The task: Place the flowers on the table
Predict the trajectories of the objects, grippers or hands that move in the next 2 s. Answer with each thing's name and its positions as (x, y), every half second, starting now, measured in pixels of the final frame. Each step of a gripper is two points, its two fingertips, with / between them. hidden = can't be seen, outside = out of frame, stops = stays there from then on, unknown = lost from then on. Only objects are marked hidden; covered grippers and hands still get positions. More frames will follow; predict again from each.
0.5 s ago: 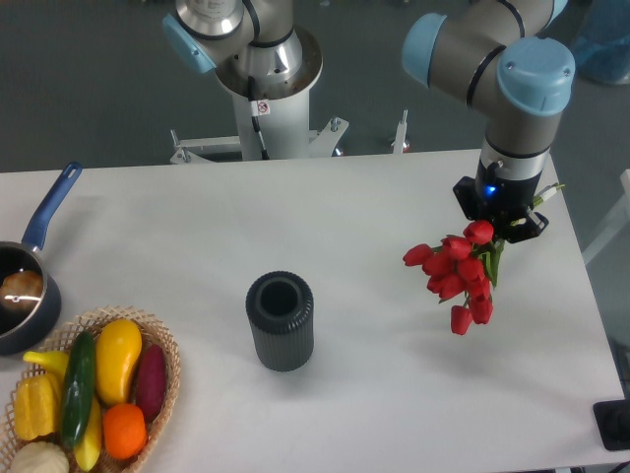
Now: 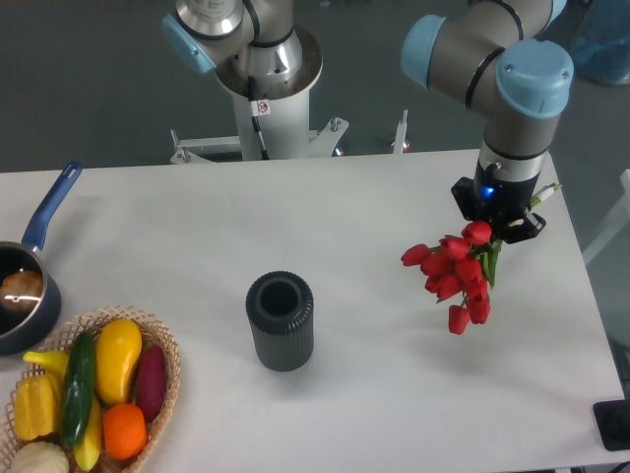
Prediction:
bunch of red tulips: (471, 262) (452, 265) (423, 279) (408, 291) (403, 297)
gripper: (491, 245)/(487, 243) (472, 248)/(468, 245) (438, 262)/(435, 260) (451, 279)/(408, 248) (472, 277)/(426, 248)

